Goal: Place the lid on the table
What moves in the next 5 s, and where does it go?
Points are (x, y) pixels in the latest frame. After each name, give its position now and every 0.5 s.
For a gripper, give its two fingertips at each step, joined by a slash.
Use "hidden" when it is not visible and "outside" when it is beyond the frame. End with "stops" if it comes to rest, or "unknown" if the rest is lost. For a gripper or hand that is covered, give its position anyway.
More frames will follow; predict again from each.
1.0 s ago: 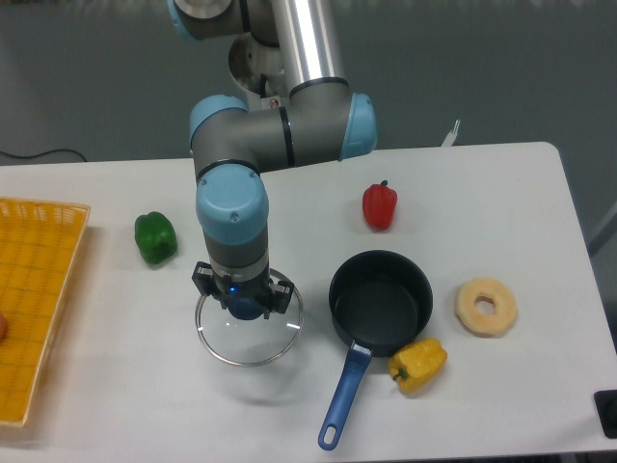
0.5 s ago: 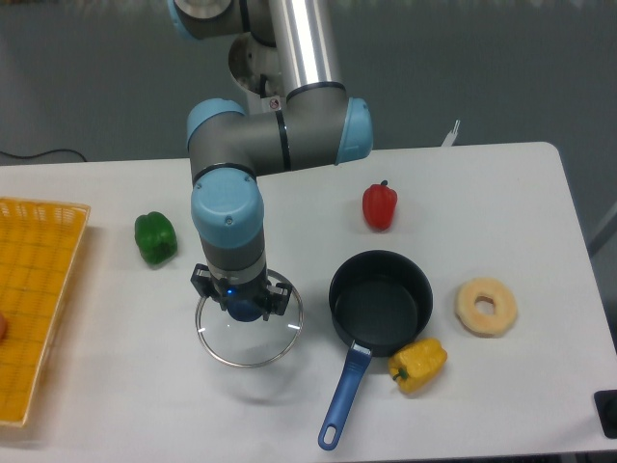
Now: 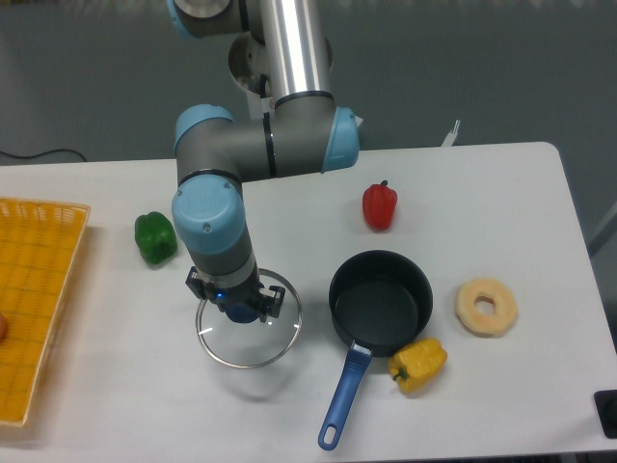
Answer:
glass lid with blue knob: (249, 318) (243, 325) (239, 330) (238, 332) (237, 333) (235, 337) stops
gripper: (259, 316)/(229, 308) (251, 325)/(222, 318) (247, 331)/(220, 323) (247, 334)/(219, 325) (247, 334)/(218, 326) (246, 338)/(215, 330) (245, 339)/(214, 330) (244, 339)/(212, 329) (250, 340)/(206, 327) (259, 343)/(210, 329) (287, 340)/(241, 315)

